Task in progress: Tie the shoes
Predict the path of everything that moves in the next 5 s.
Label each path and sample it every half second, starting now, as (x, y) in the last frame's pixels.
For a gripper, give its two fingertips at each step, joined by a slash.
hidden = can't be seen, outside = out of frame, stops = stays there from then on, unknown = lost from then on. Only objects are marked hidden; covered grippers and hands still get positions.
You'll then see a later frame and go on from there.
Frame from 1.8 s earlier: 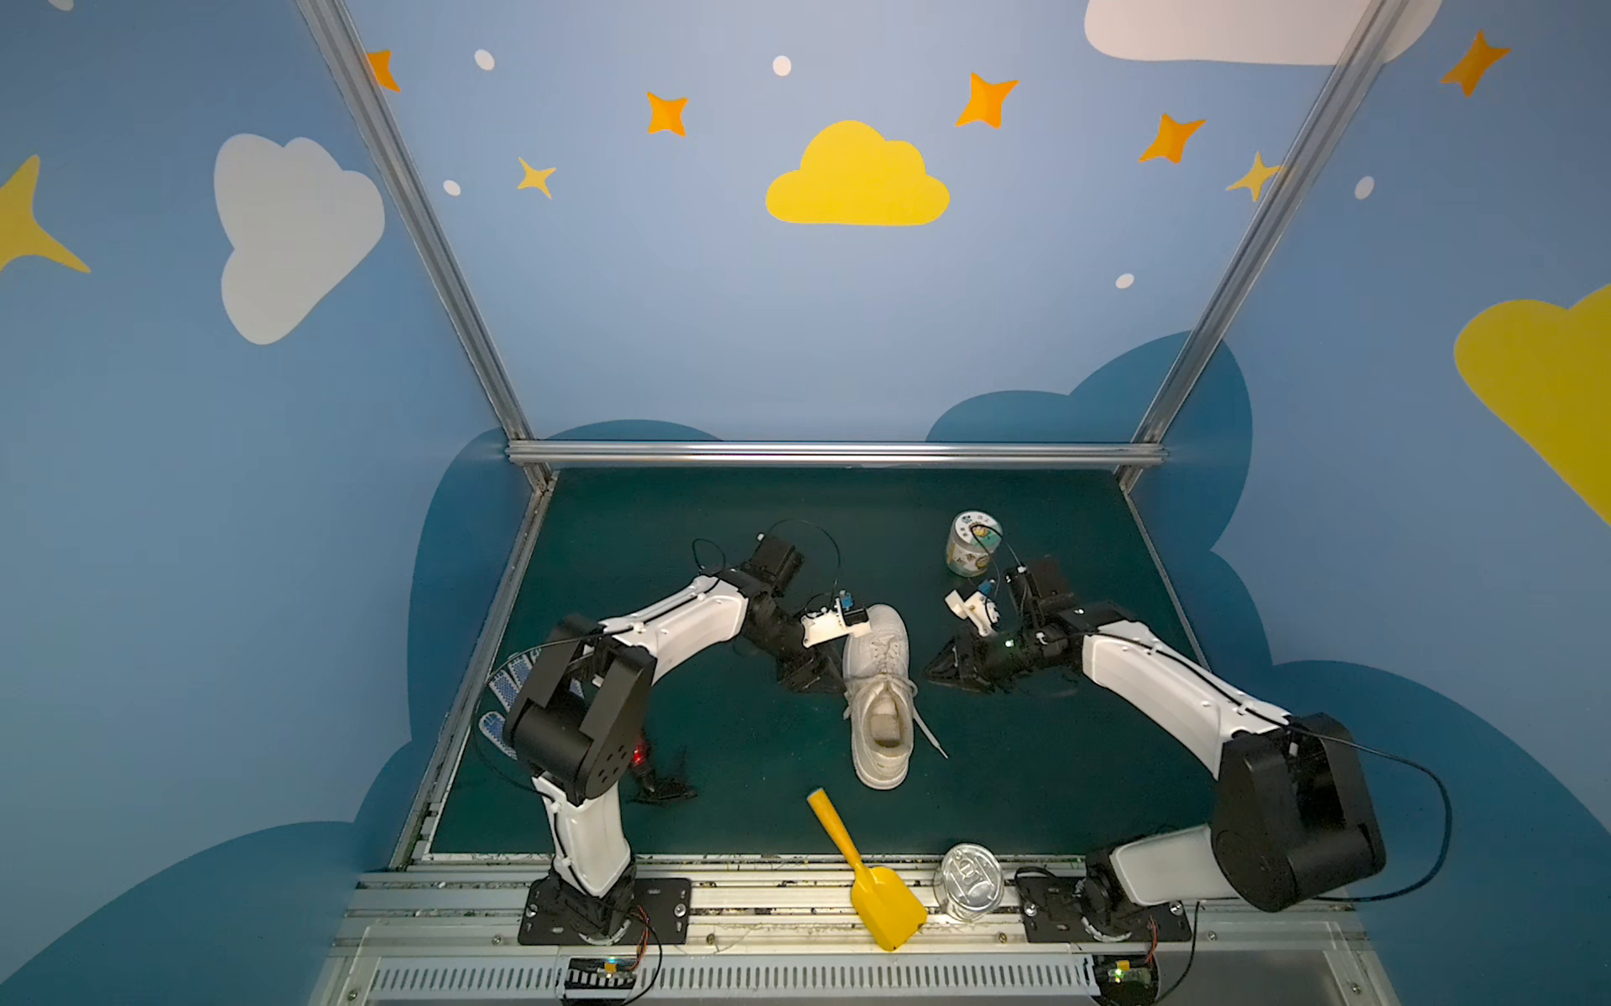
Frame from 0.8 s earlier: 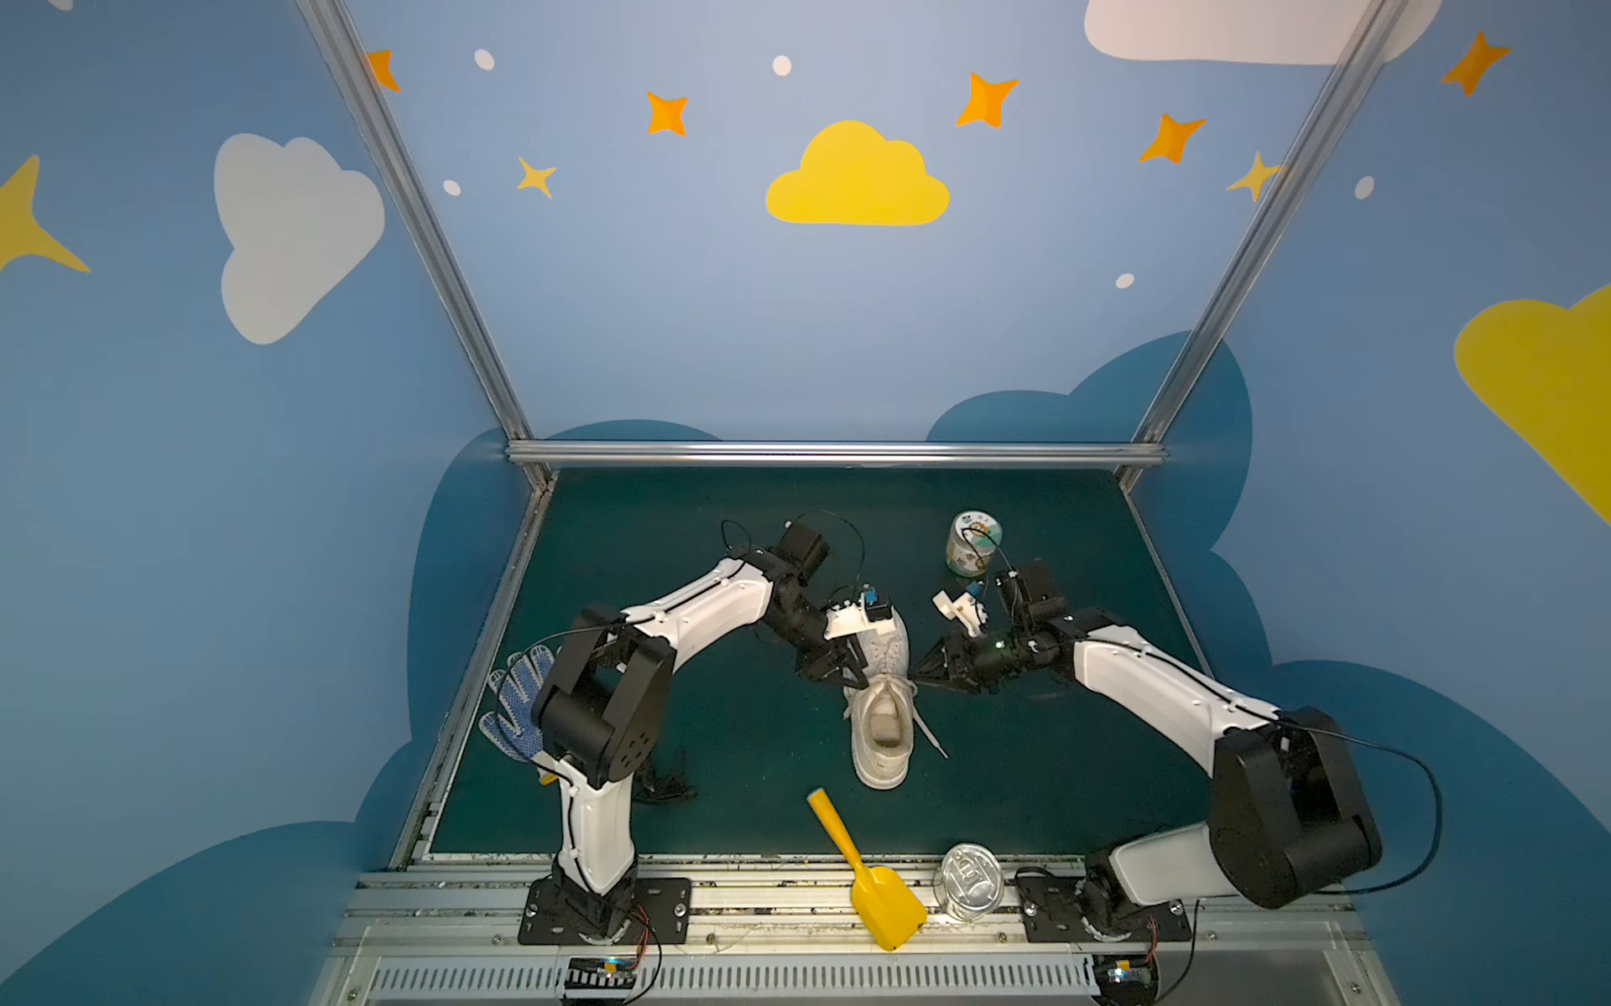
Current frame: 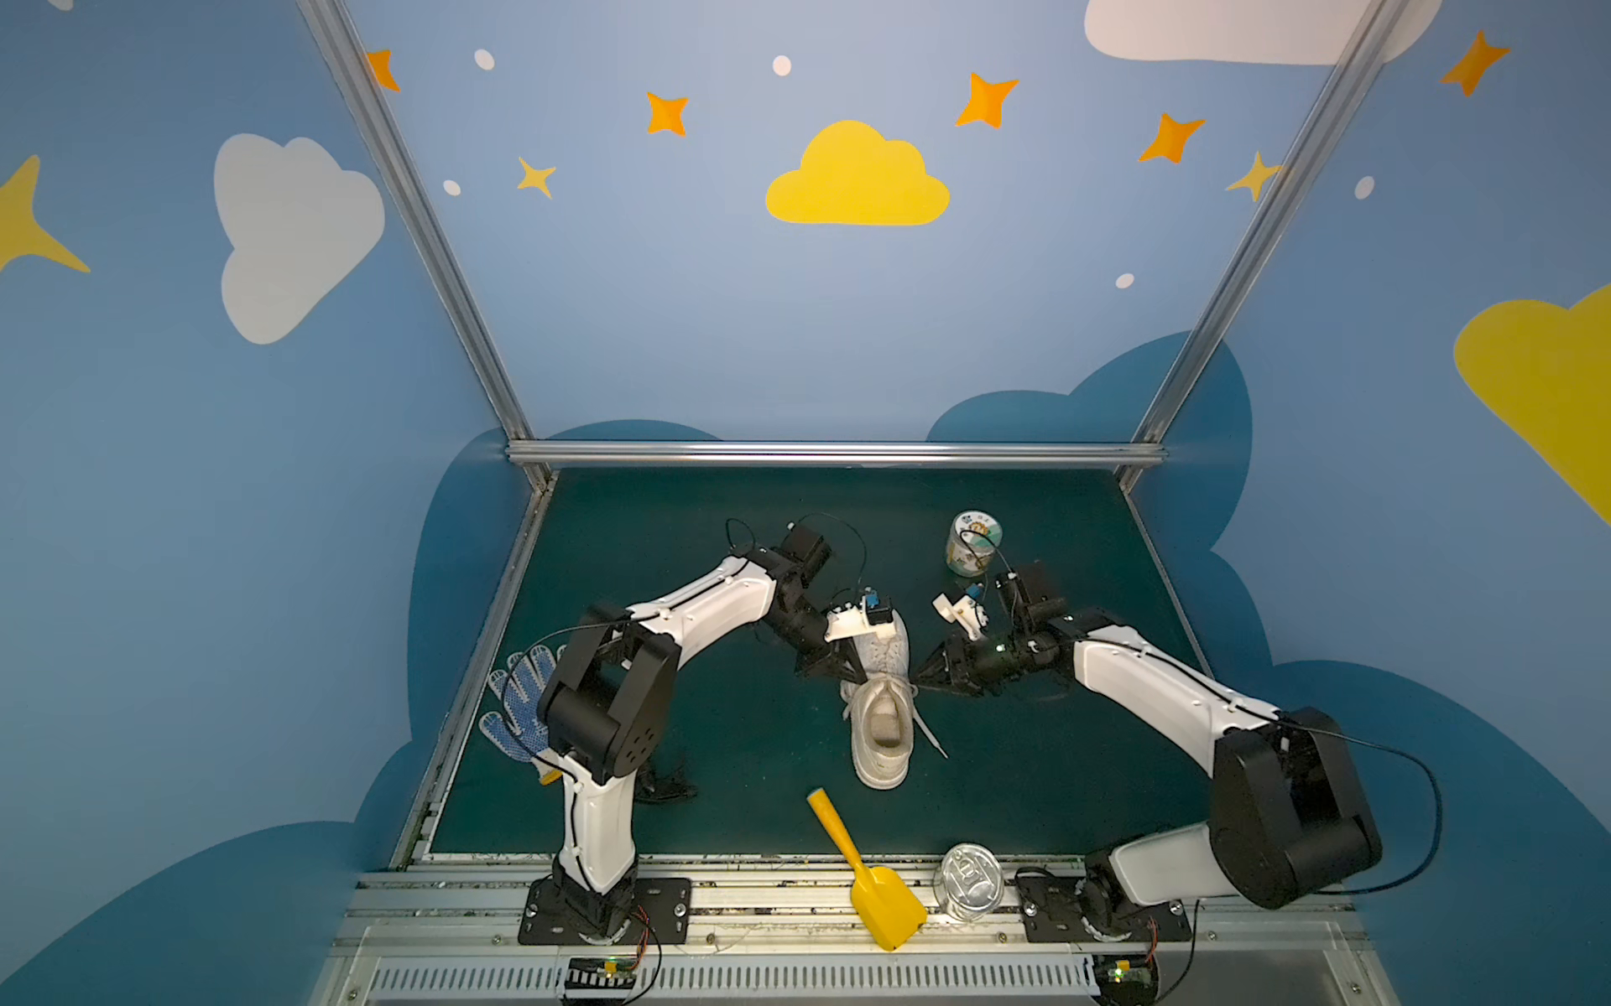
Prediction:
right gripper: (914, 684)/(909, 677) (904, 689)/(896, 679) (897, 674)/(892, 666) (925, 672)/(919, 664) (924, 728)/(917, 716) (918, 714)/(912, 706) (938, 667)/(933, 657) (942, 691)/(935, 683) (923, 703)/(918, 696) (914, 681)/(909, 676) (914, 677)/(909, 672)

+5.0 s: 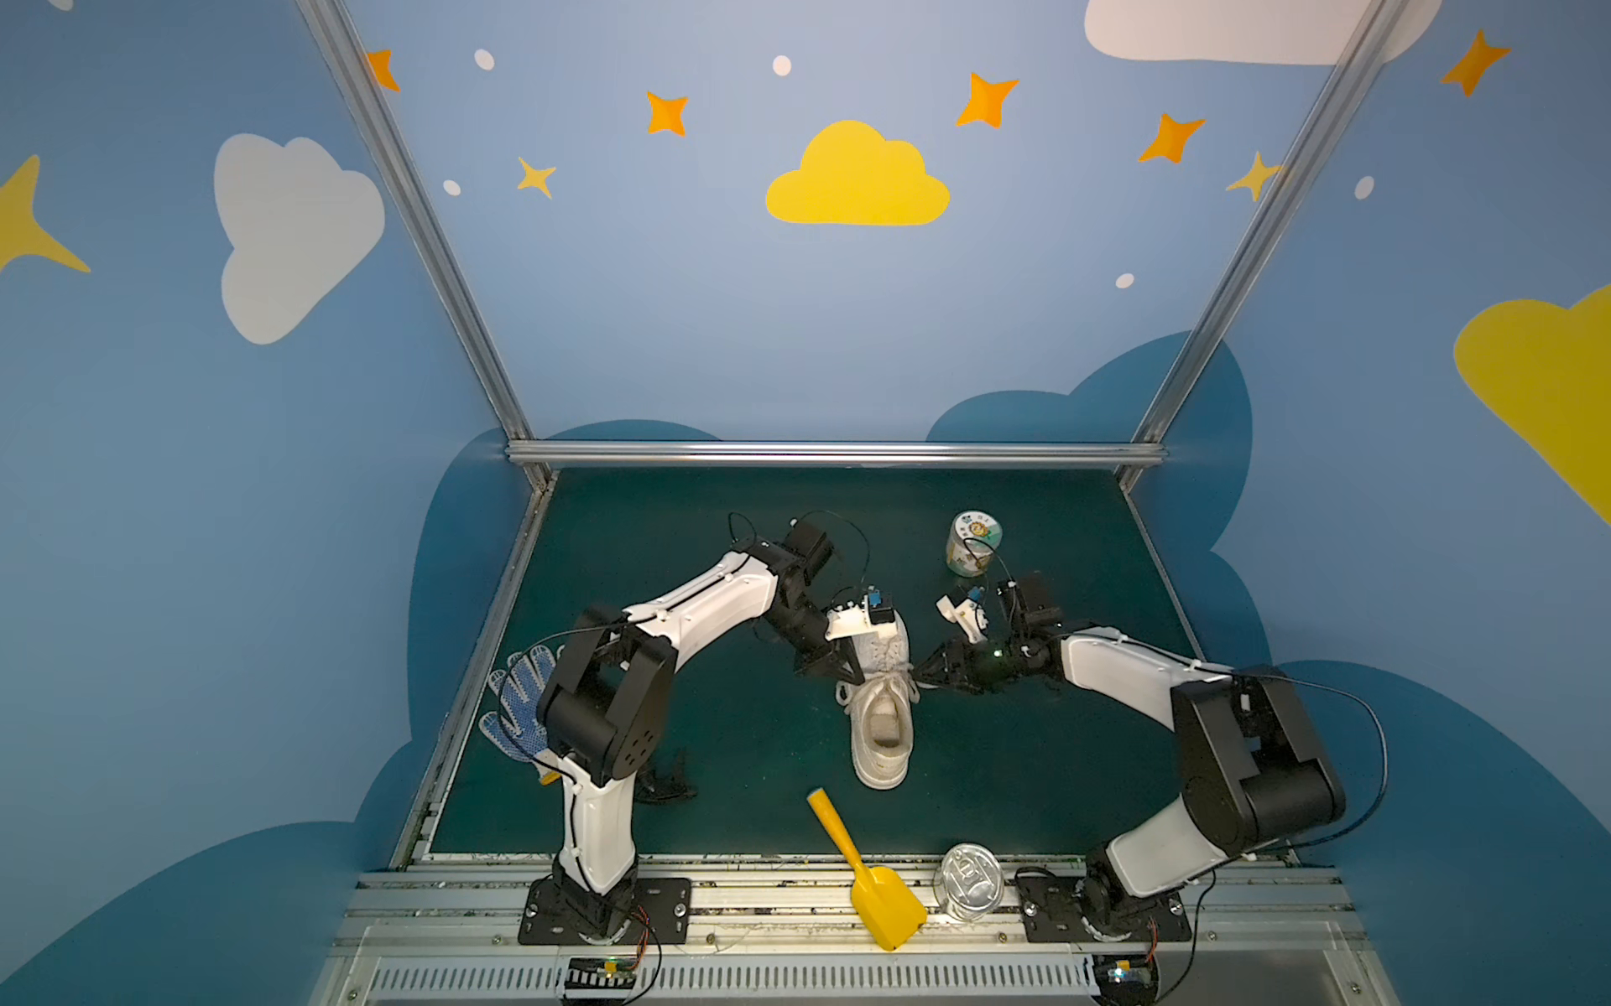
right gripper: (914, 677)/(909, 672) (923, 679)/(918, 672) (931, 684)/(926, 676) (940, 691)/(935, 681) (949, 698)/(944, 686) (964, 737)/(957, 719) (958, 740)/(950, 727) (953, 723)/(948, 706) (956, 732)/(951, 712) (956, 738)/(951, 716) (942, 729)/(936, 709)

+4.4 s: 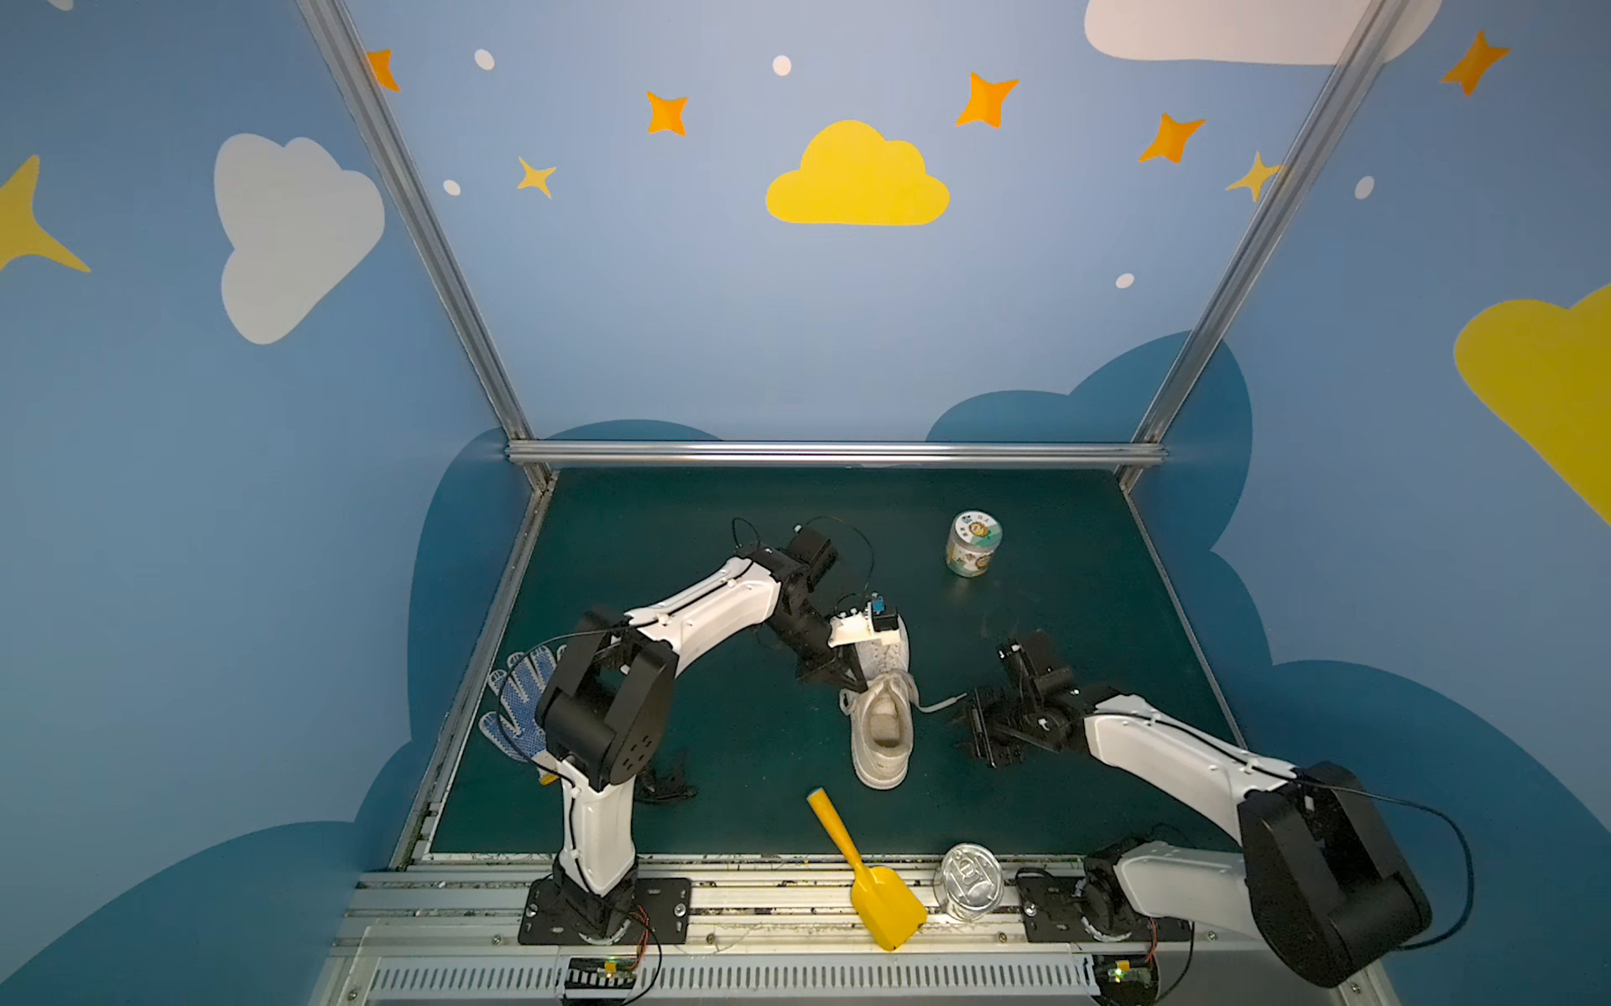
right gripper: (959, 739)/(954, 717) (944, 731)/(939, 711) (930, 722)/(925, 705) (919, 718)/(914, 702) (930, 707)/(925, 696) (943, 681)/(938, 674) (938, 645)/(933, 637) (935, 623)/(929, 616) (943, 638)/(938, 630) (924, 663)/(919, 655) (913, 673)/(908, 665)

